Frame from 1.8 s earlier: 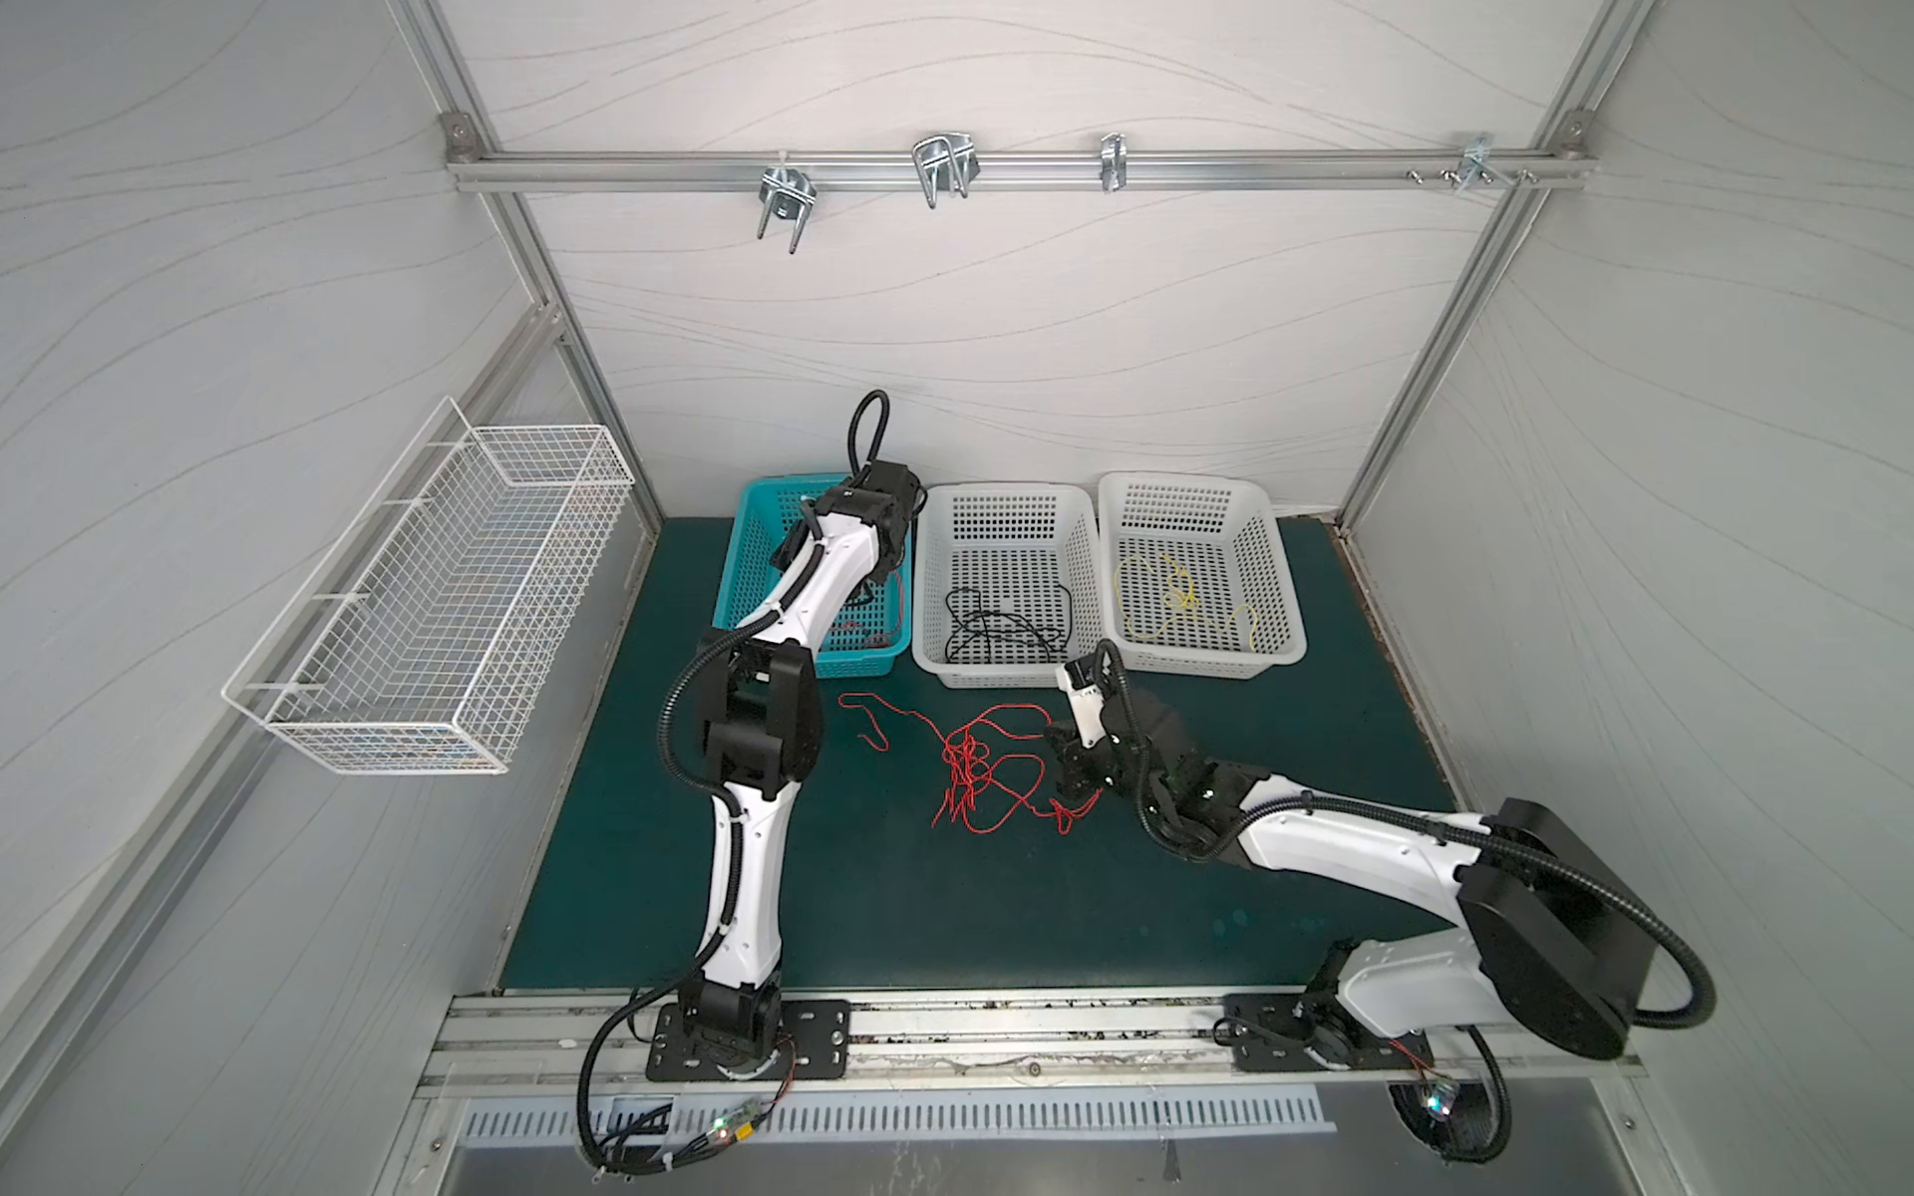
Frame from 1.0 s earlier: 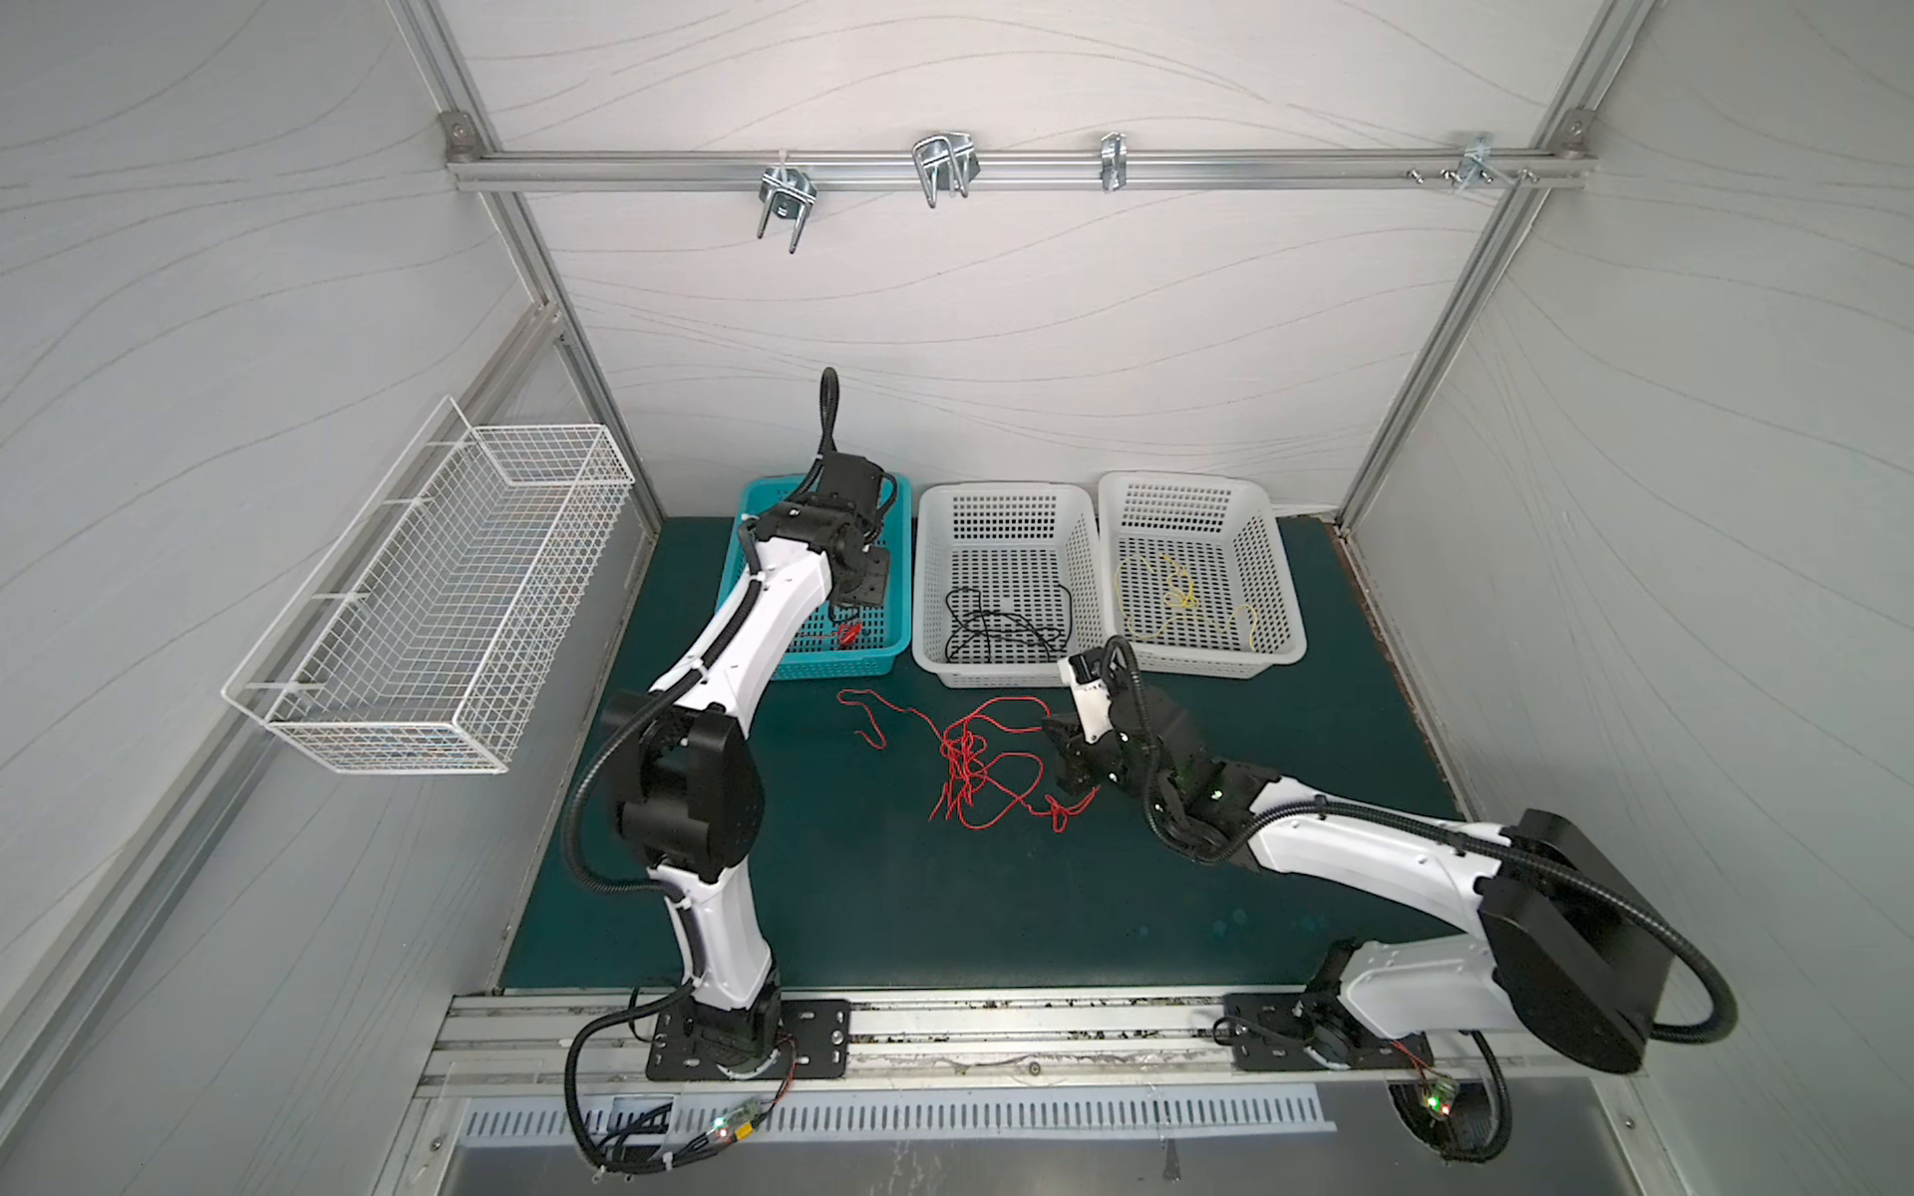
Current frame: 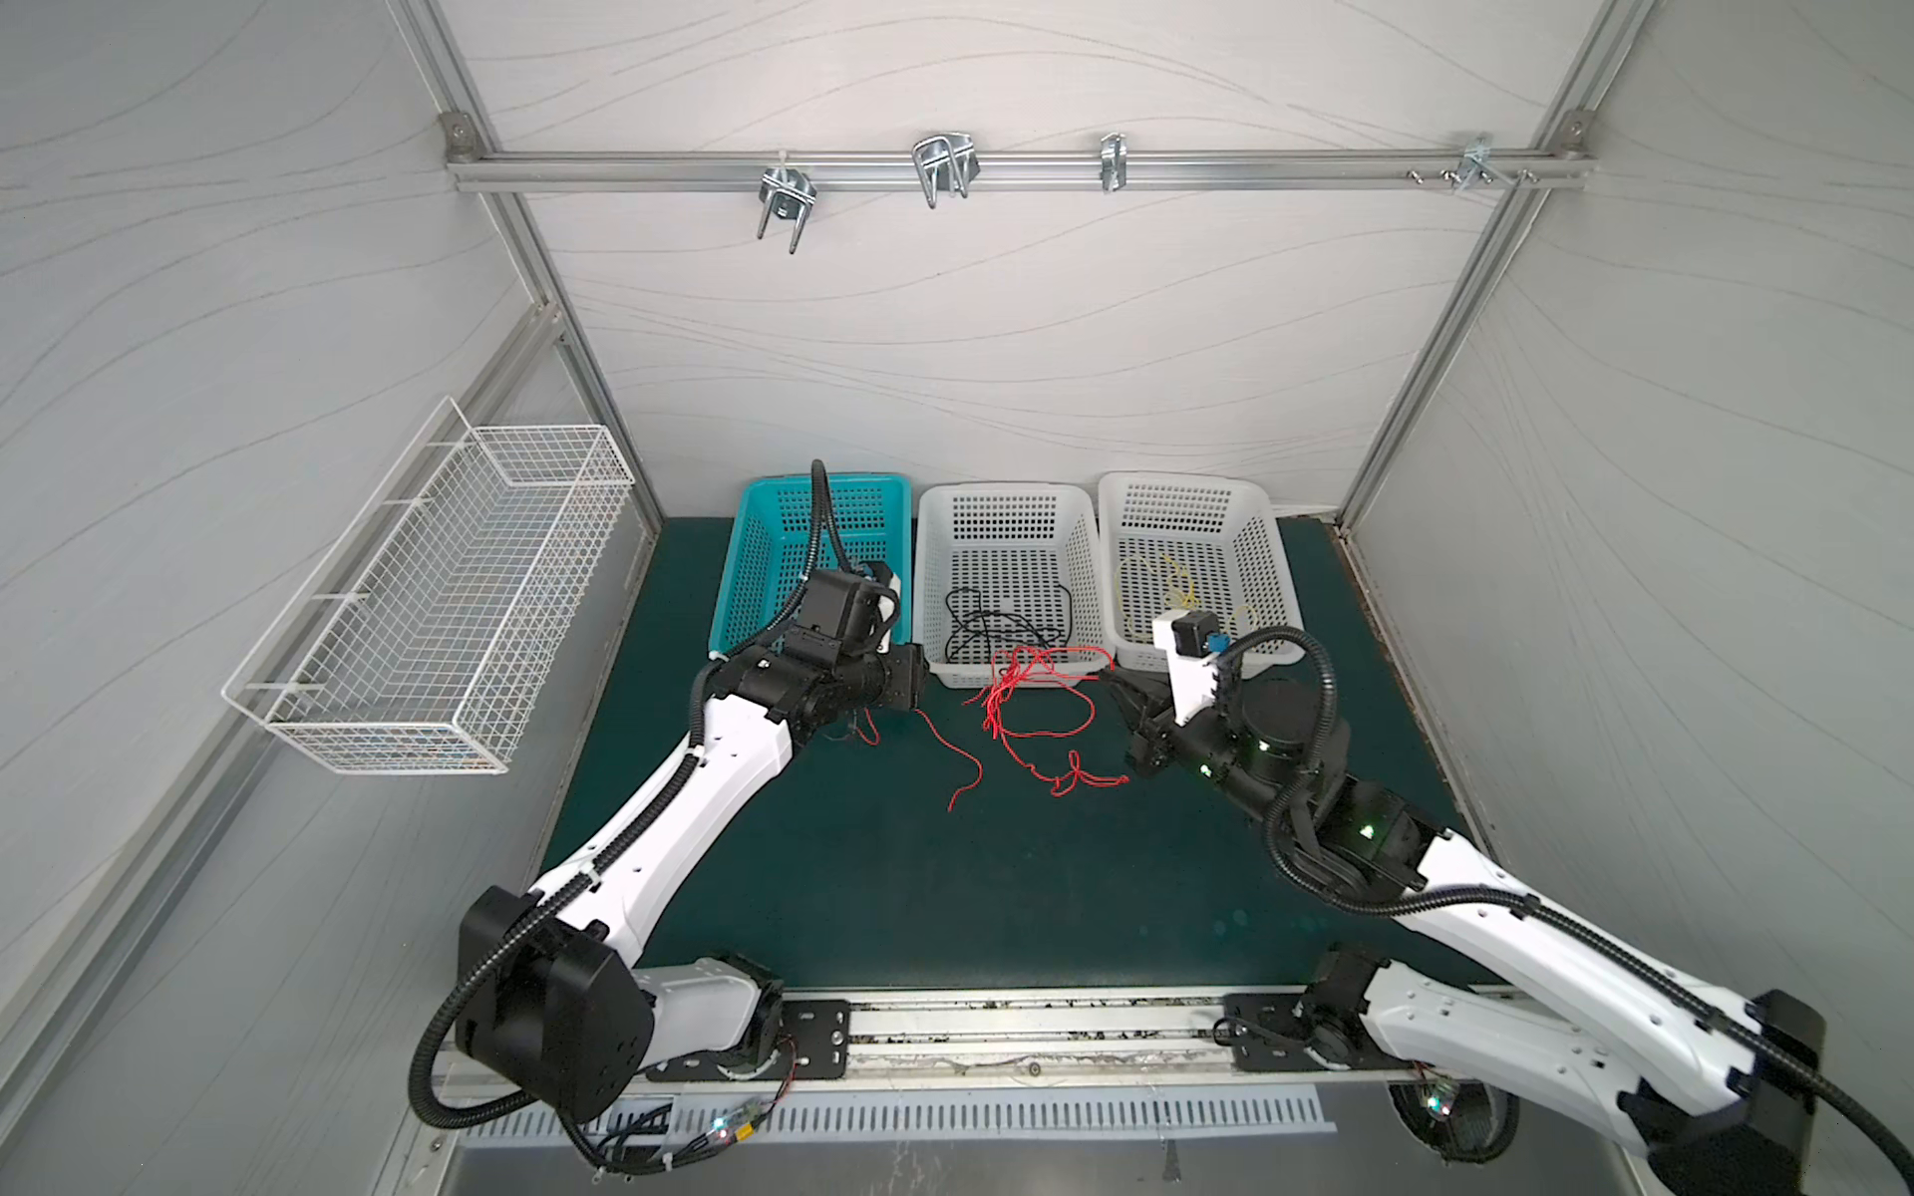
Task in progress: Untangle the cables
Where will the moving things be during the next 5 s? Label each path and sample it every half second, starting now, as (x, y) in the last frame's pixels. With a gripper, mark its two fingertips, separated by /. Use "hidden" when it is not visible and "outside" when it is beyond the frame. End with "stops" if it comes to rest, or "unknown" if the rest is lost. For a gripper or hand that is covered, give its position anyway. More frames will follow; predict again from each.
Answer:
red cable: (918, 733) (924, 739) (927, 742) (927, 746) (922, 740) (912, 689) (892, 638) (842, 594) (826, 592) stops
red cable: (1044, 685) (1097, 718) (1092, 728) (1082, 732) (1075, 728) (1053, 722) (1032, 718) (1018, 717) (1009, 715) (1003, 712) (1026, 694)
red cable: (1035, 727) (1071, 759) (1056, 773) (1043, 776) (1034, 770) (1018, 764) (1001, 759) (983, 759) (978, 759) (973, 755) (984, 738)
left gripper: (900, 709)/(921, 697) (873, 786)/(915, 765) (895, 776)/(924, 759) (909, 768)/(923, 759) (910, 755)/(919, 749) (913, 703)/(922, 698) (904, 648)/(913, 645) (853, 596)/(863, 596) (833, 602)/(854, 601) (851, 606)/(883, 601) (903, 673)/(932, 663)
right gripper: (1104, 682)/(1110, 673) (1142, 721)/(1148, 712) (1137, 728)/(1143, 719) (1126, 732)/(1132, 723) (1114, 729)/(1120, 720) (1092, 724)/(1098, 715) (1071, 719)/(1077, 710) (1057, 715)/(1063, 706) (1047, 715)/(1053, 706) (1041, 705)/(1047, 696) (1067, 687)/(1073, 678)

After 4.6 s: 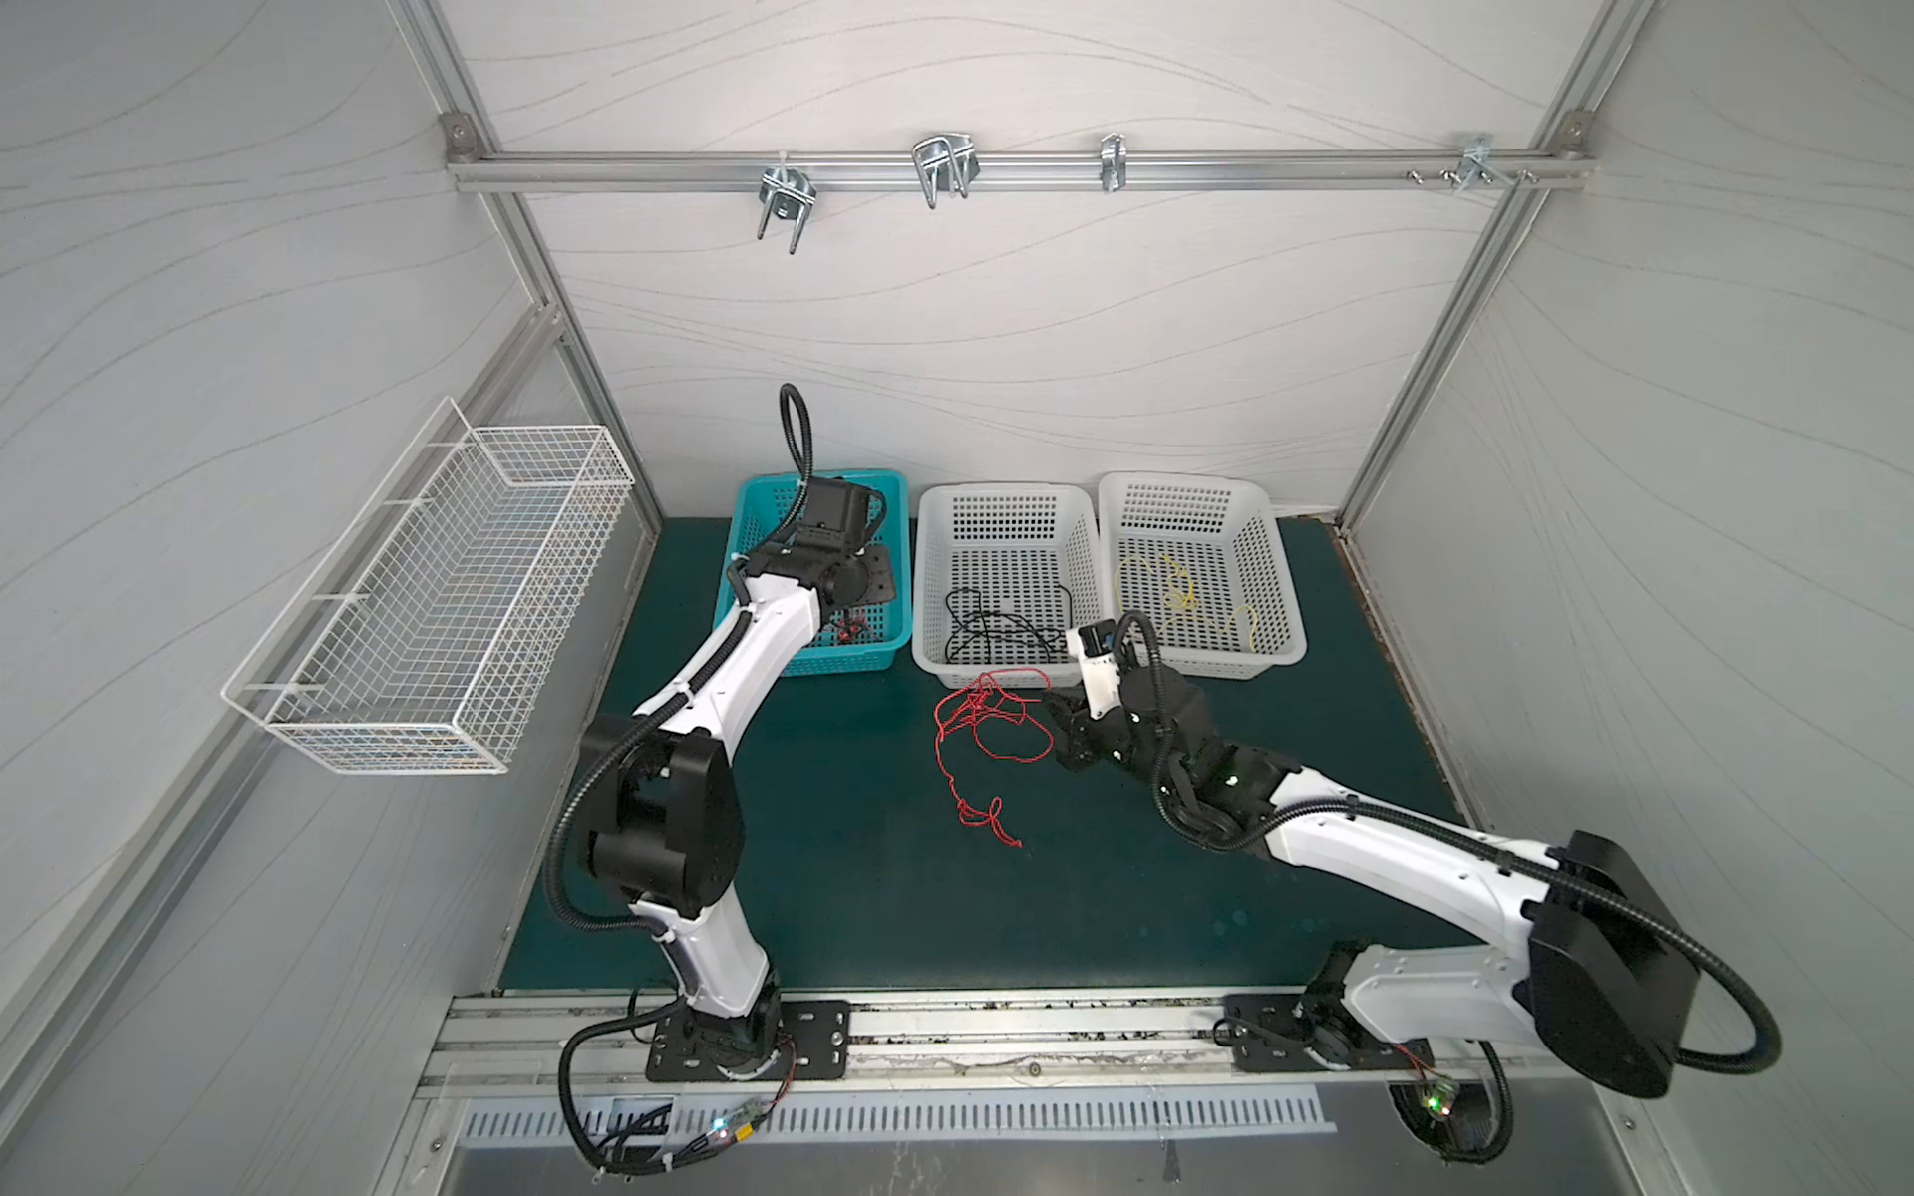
red cable: (1002, 712) (1032, 689) (1043, 682) (1053, 677) (1083, 703) (1131, 667) (1181, 648) (1175, 619) (1135, 573) (1102, 553) (1064, 520)
red cable: (972, 753) (987, 734) (995, 727) (1013, 734) (1020, 752) (929, 744) (857, 741) (890, 723) (955, 755) (990, 773) (996, 777)
left gripper: (855, 607)/(888, 601) (915, 689)/(943, 678) (956, 727)/(976, 715) (977, 730)/(986, 723) (984, 741)/(990, 735) (904, 738)/(912, 734) (837, 736)/(846, 733) (853, 738)/(862, 733) (915, 760)/(924, 754) (958, 766)/(967, 760) (964, 765)/(982, 755)
right gripper: (1041, 703)/(1047, 694) (1073, 683)/(1079, 674) (1084, 676)/(1090, 667) (1102, 673)/(1108, 664) (1164, 709)/(1171, 700) (1231, 719)/(1237, 710) (1292, 724)/(1298, 715) (1258, 677)/(1264, 668) (1212, 600)/(1218, 591) (1169, 562)/(1174, 553) (1139, 528)/(1145, 519)

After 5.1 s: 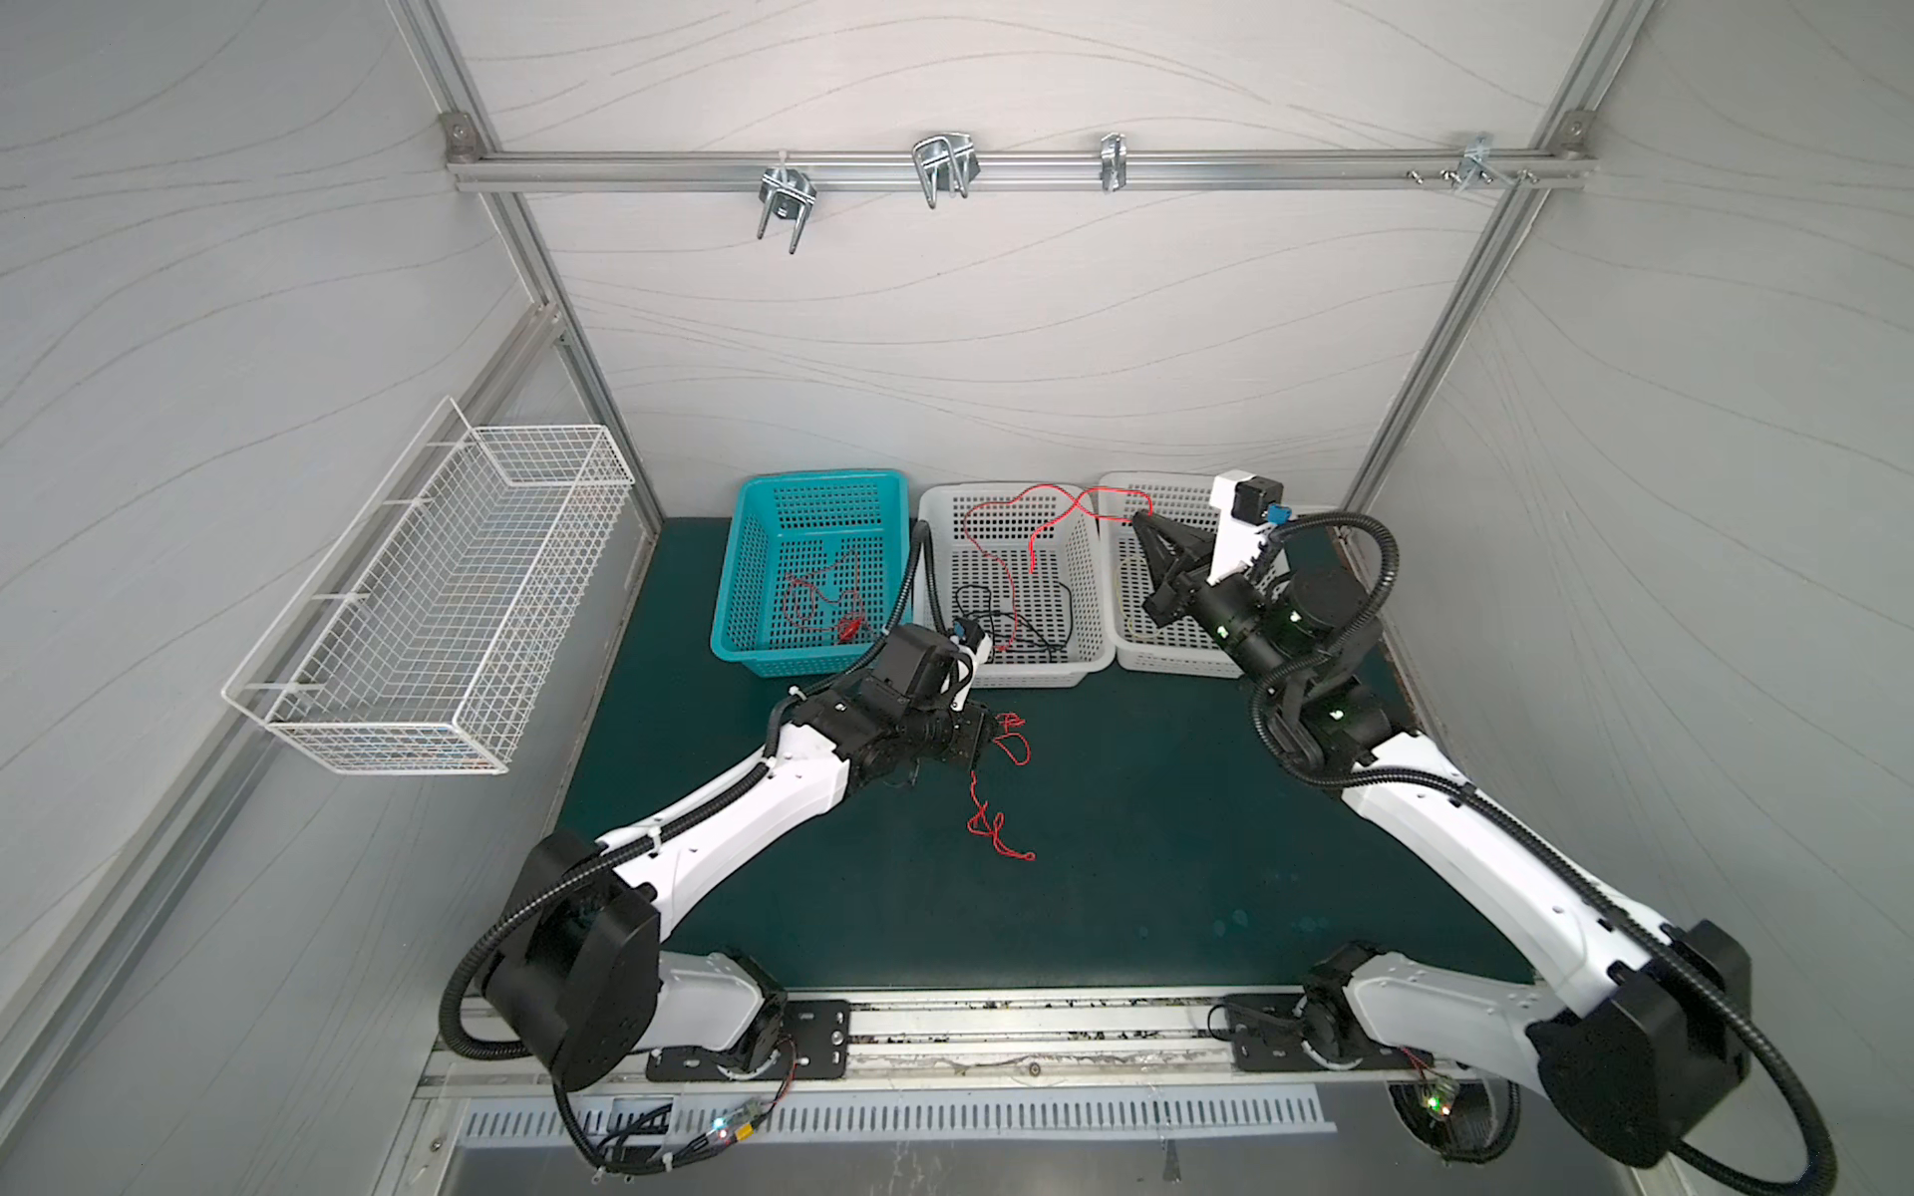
red cable: (1056, 511) (966, 488) (911, 506) (880, 552) (850, 598) (839, 614) stops
left gripper: (963, 765)/(984, 753) (914, 768)/(937, 756) (882, 750)/(907, 739) (862, 721)/(889, 710) (841, 691)/(871, 682) (833, 666)/(865, 659) (839, 661)/(871, 652) (845, 663)/(876, 649) (906, 715)/(936, 700) (954, 798)/(981, 780) (966, 795)/(975, 789)
right gripper: (1133, 520)/(1139, 511) (1050, 482)/(1056, 473) (989, 498)/(995, 489) (943, 550)/(949, 541) (897, 602)/(903, 594) (886, 627)/(894, 609) (897, 621)/(909, 598) (929, 624)/(946, 602) (981, 691)/(1002, 673) (1020, 709)/(1035, 691) (1029, 718)/(1035, 709)

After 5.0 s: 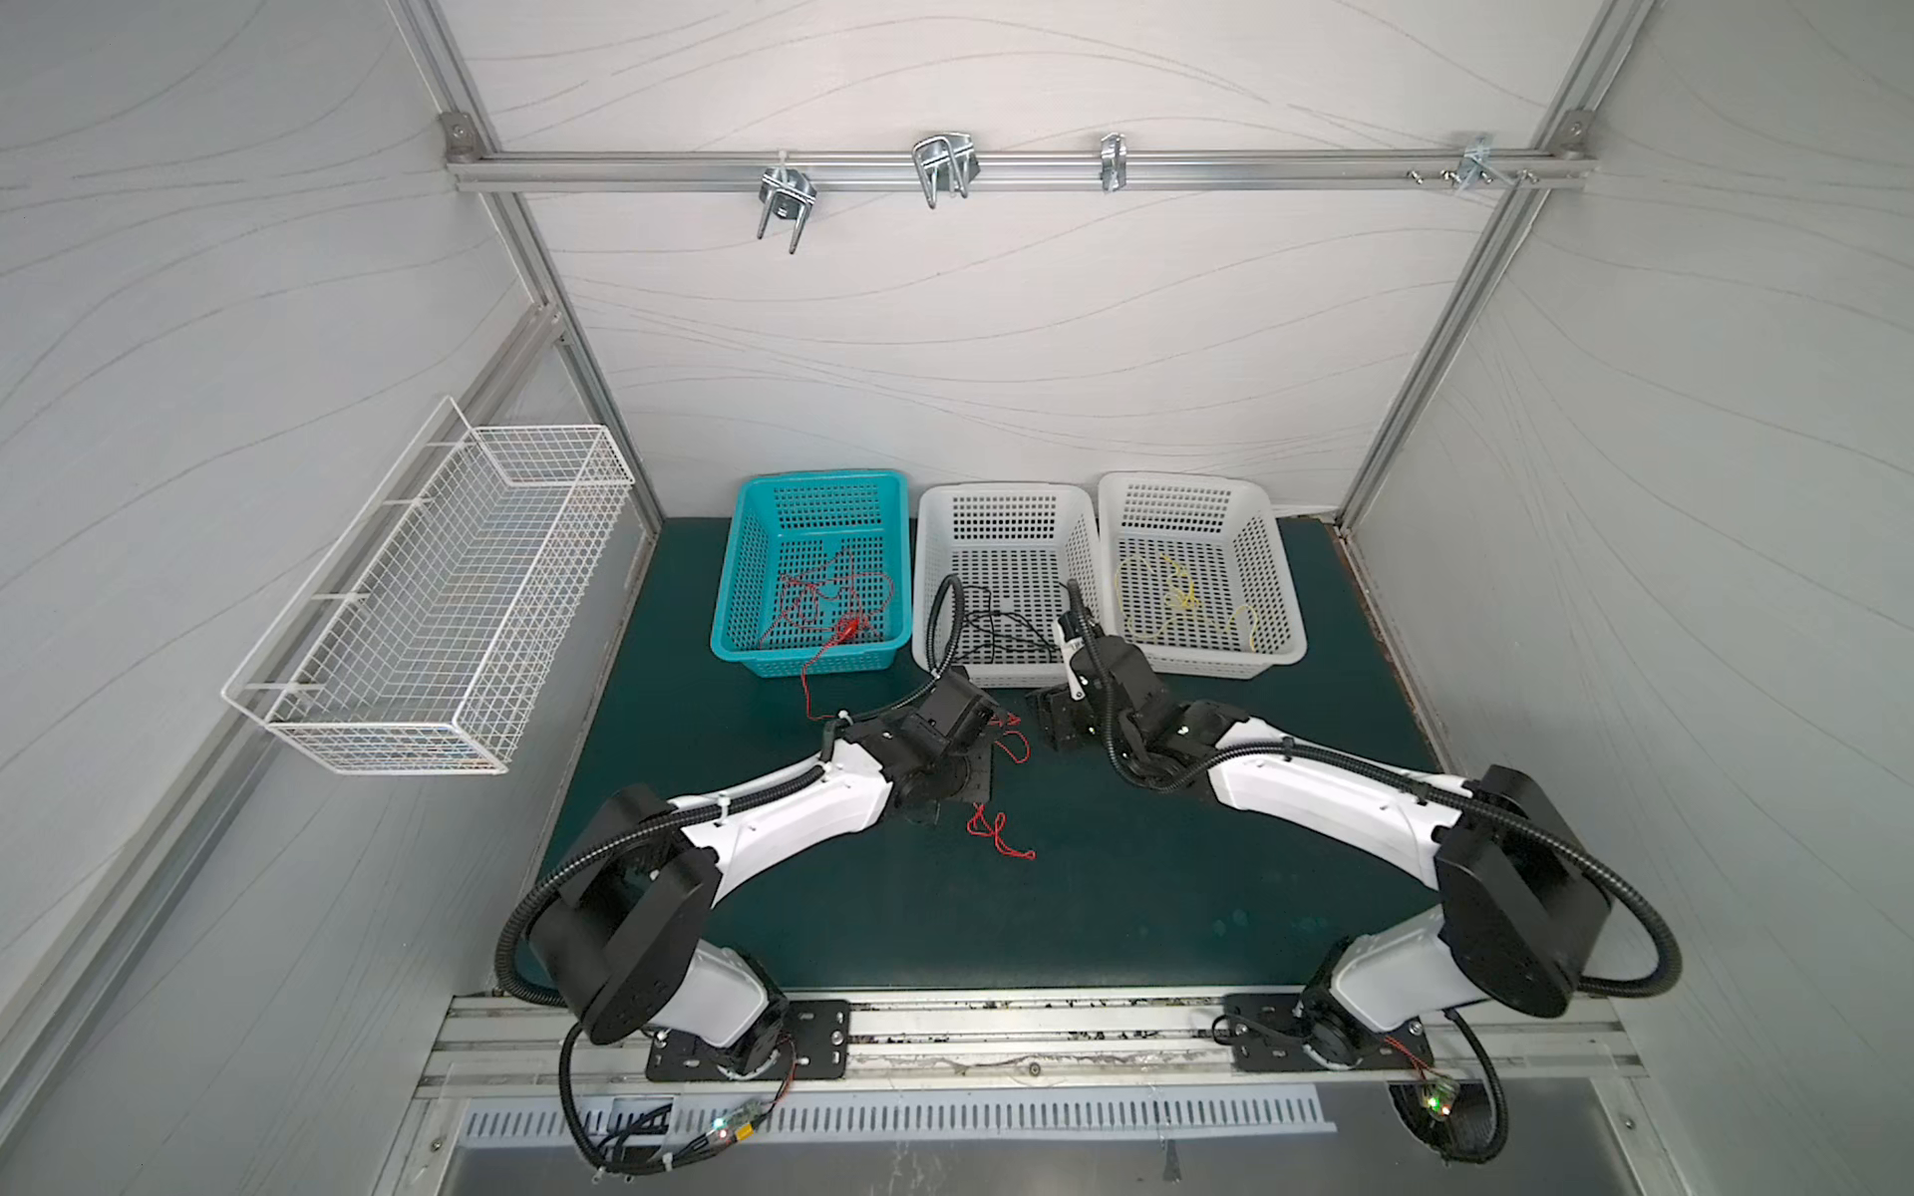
red cable: (990, 777) (1011, 760) (1034, 741) (1047, 724) (1030, 697) (999, 667) (913, 597) (813, 555) (823, 578) stops
left gripper: (966, 795)/(975, 789) (977, 789)/(986, 783) (990, 779)/(999, 773) (999, 760)/(1008, 754) (964, 742)/(973, 736) (926, 717)/(935, 711) (884, 656)/(893, 650) (815, 609)/(830, 603) (824, 620)/(851, 611) (854, 622)/(884, 608) (857, 687)/(884, 676)
right gripper: (1029, 718)/(1035, 709) (1074, 698)/(1080, 689) (1090, 685)/(1096, 676) (1092, 682)/(1098, 673) (1120, 679)/(1126, 670) (1119, 682)/(1126, 669) (1088, 683)/(1100, 665) (1110, 678)/(1125, 660) (1127, 689)/(1142, 671) (1145, 691)/(1162, 673) (1165, 703)/(1183, 685)

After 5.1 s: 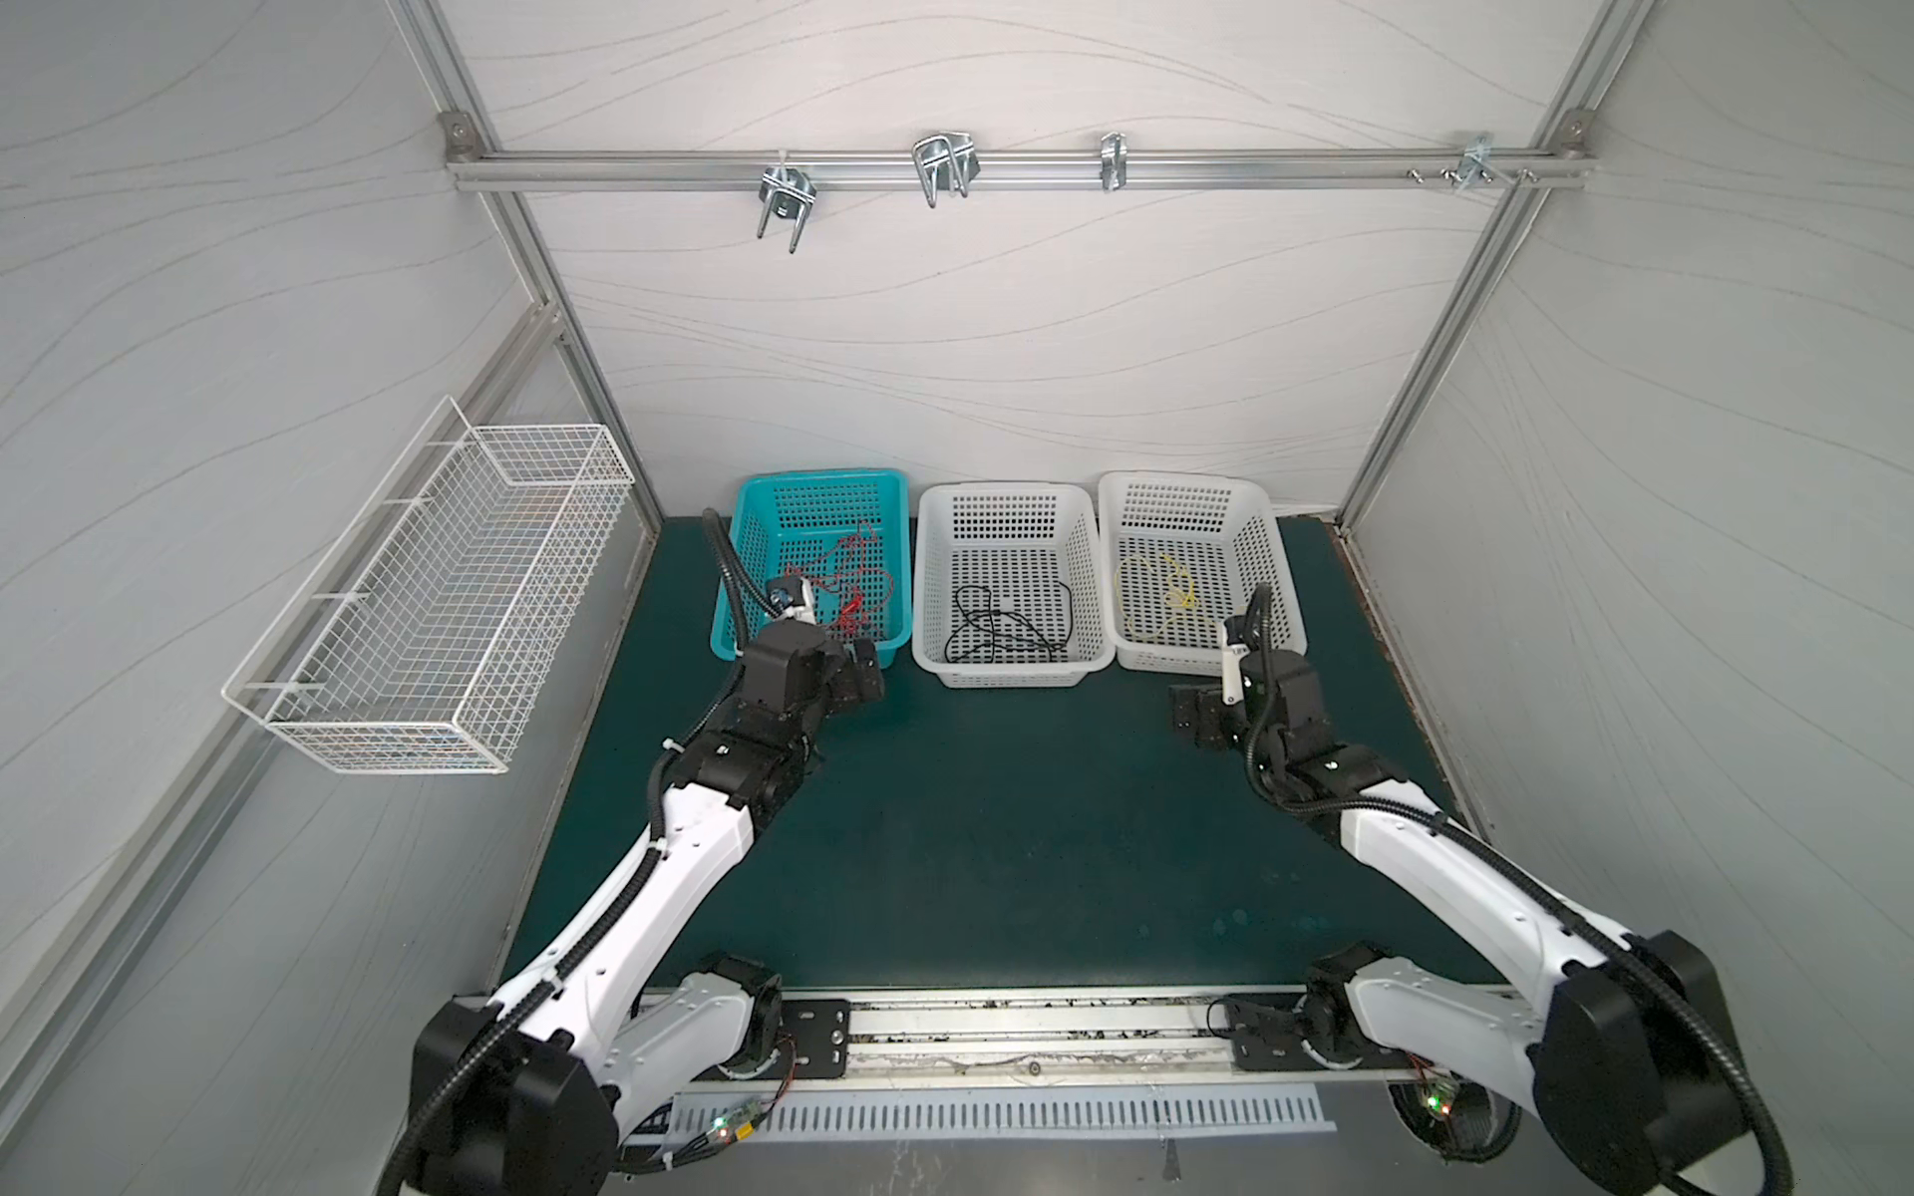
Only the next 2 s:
left gripper: (855, 703)/(882, 694) (837, 750)/(867, 742) (812, 746)/(844, 739) stops

